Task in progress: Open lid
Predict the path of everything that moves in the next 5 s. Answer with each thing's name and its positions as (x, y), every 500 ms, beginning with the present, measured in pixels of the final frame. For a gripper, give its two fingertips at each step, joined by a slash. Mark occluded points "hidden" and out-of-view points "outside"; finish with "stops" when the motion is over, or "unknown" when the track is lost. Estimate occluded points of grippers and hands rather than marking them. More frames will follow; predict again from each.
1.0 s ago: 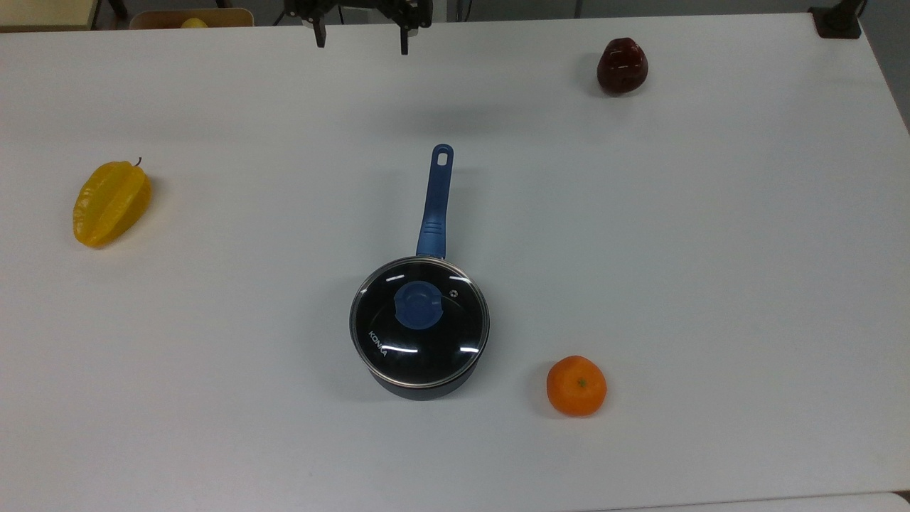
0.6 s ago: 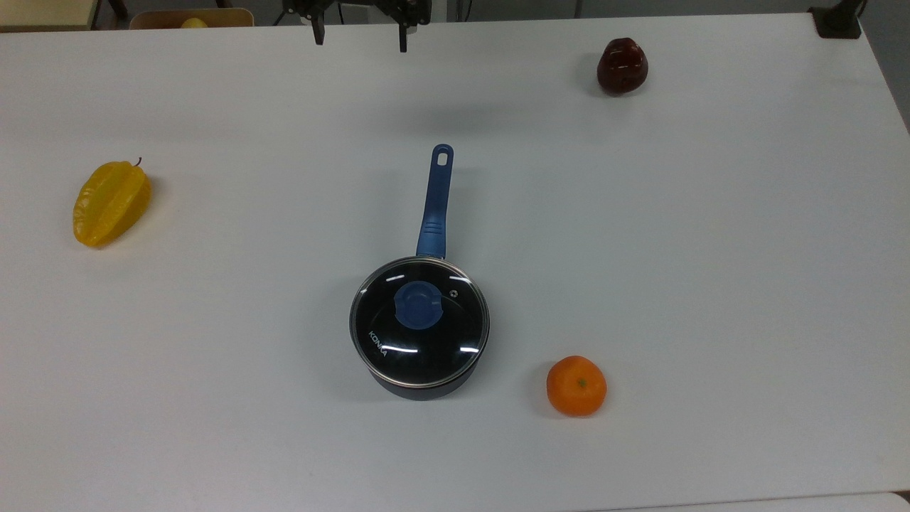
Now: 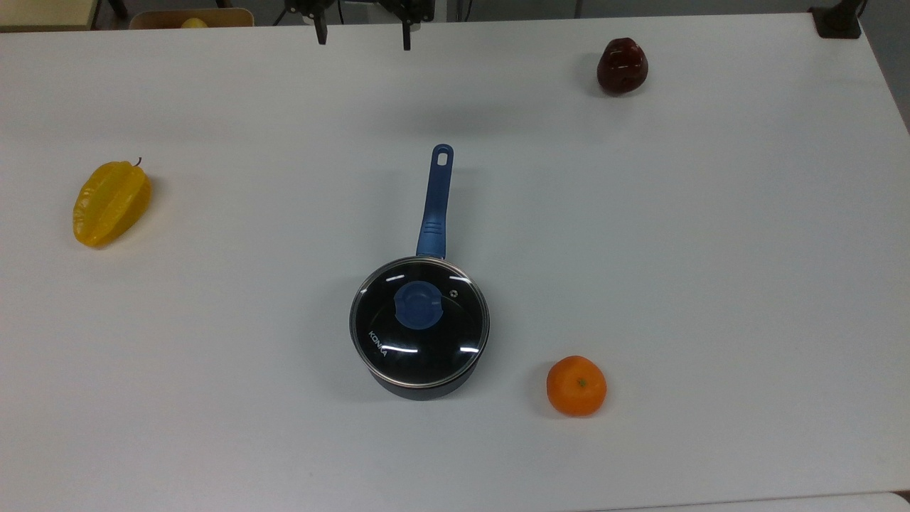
glass lid with blue knob: (419, 321) (419, 321) (419, 321) (419, 321) (419, 321) (419, 321) (419, 321) (421, 321) (409, 307) (351, 255) (293, 209)
gripper: (327, 42)/(404, 46) (334, 141)/(415, 139) (347, 255)/(425, 251) (375, 298)/(449, 292) (381, 306)/(446, 300) (389, 307)/(446, 302) (393, 308)/(447, 303) (397, 310)/(444, 306) (394, 296)/(442, 292) (312, 234)/(358, 236) (262, 191)/(301, 199)

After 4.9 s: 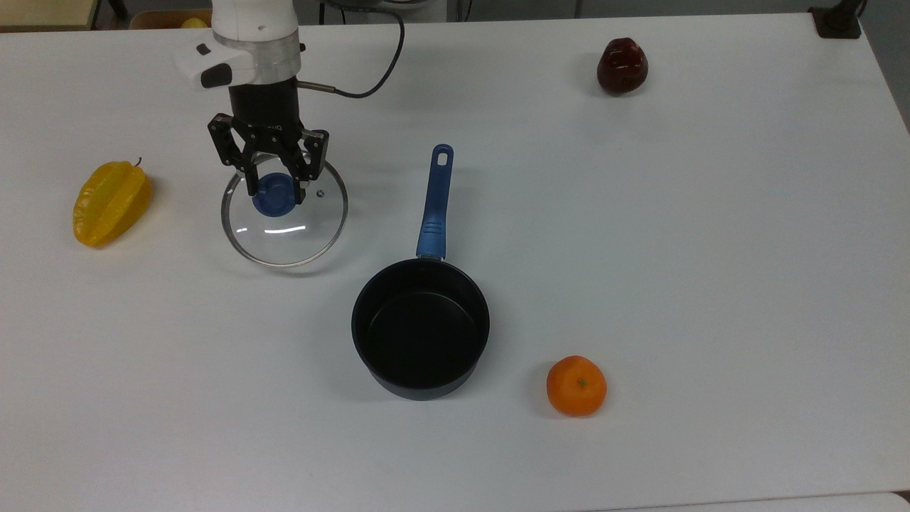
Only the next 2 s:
glass lid with blue knob: (284, 208) (316, 212) (322, 222) (327, 229) (327, 229)
gripper: (258, 194)/(298, 201) (291, 197)/(329, 203) (305, 210)/(344, 215) (284, 190)/(347, 199) (311, 92)/(385, 97)

